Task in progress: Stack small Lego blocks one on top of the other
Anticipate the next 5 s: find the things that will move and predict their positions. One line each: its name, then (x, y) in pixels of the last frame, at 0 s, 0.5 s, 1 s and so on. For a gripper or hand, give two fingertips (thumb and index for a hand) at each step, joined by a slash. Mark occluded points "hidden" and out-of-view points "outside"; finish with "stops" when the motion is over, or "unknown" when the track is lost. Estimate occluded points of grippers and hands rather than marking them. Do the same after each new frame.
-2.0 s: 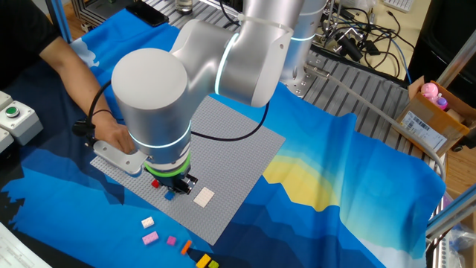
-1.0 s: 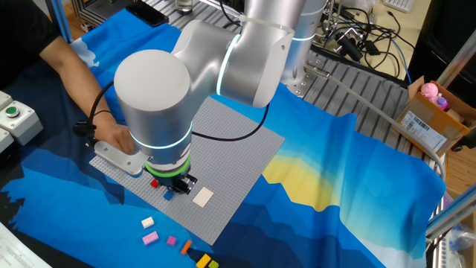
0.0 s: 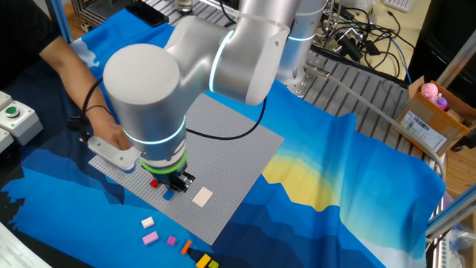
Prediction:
person's hand: (110, 154)/(127, 157) (107, 153)/(123, 157) (106, 153)/(121, 157) (106, 153)/(121, 157) (106, 153)/(121, 157) (106, 153)/(121, 157) (106, 153)/(121, 157) (106, 153)/(121, 157) (97, 157)/(117, 160) (87, 166)/(112, 166) (87, 167)/(112, 167)

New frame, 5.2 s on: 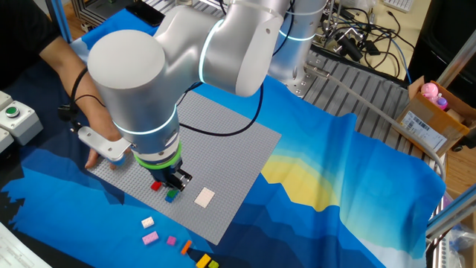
small white Lego brick: (147, 222) (147, 222) (147, 222) (147, 222) (147, 222) (145, 221) (142, 220) (106, 204) (70, 188) (102, 178) (142, 166)
person's hand: (87, 167)/(112, 167) (86, 167)/(112, 168) (87, 163)/(109, 165) (87, 158)/(107, 162) (99, 165)/(116, 172) (97, 196)/(110, 201) (83, 207)/(91, 201) (75, 196)/(83, 197) (68, 185)/(74, 192) (100, 176)/(107, 182) (139, 164)/(147, 170)
gripper: (171, 187)/(171, 187) (172, 190)/(172, 190) (172, 189)/(172, 189) (163, 200)/(158, 196) (159, 206)/(153, 201) (153, 214)/(148, 209) (153, 215)/(148, 209) (159, 213)/(148, 202) (156, 213)/(145, 202) (155, 212)/(144, 202) (158, 210)/(147, 200)

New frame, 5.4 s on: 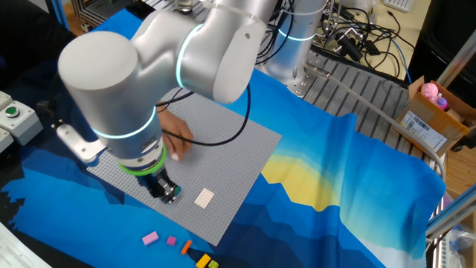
small white Lego brick: (174, 156) (188, 174) hidden (190, 176) (190, 176) (190, 176) (190, 176) (190, 176) (181, 178) (177, 181) (175, 186)
person's hand: (171, 154)/(179, 160) (182, 162)/(191, 165) (112, 162)/(122, 166) (94, 165)/(103, 167) (94, 165)/(103, 167) (94, 165)/(103, 167) (94, 165)/(103, 167) (81, 163)/(99, 165) (62, 163)/(75, 167) (57, 164)/(70, 169) (61, 167)/(80, 172)
gripper: (164, 202)/(153, 192) (173, 192)/(163, 182) (182, 187)/(171, 177) (196, 178)/(185, 169) (196, 181)/(185, 172) (196, 182)/(185, 173) (196, 183)/(184, 174) (194, 182)/(186, 176) (186, 179)/(182, 177) (177, 187)/(173, 184) (175, 190)/(171, 188)

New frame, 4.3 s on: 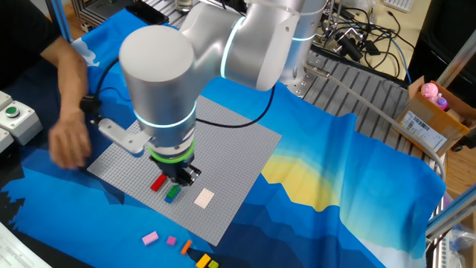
small white Lego brick: (178, 179) (176, 184) (174, 189) stops
person's hand: (55, 163)/(65, 168) (59, 166)/(76, 171) (63, 169)/(86, 174) (63, 170)/(88, 174) (62, 170)/(88, 174) (62, 170)/(88, 174) (68, 166)/(95, 167) (76, 163)/(106, 160) (82, 163)/(115, 159) stops

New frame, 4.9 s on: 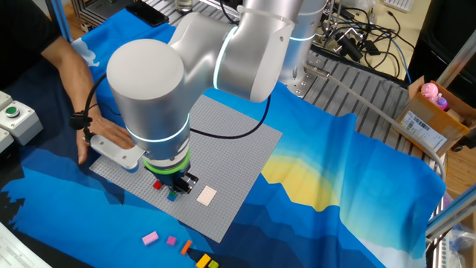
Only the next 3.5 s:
gripper: (177, 192)/(173, 189) (177, 192)/(173, 189) (177, 192)/(173, 189) (179, 193)/(172, 189) (182, 190)/(169, 183) (177, 185)/(174, 184) (177, 188)/(177, 188) (179, 182)/(179, 182)

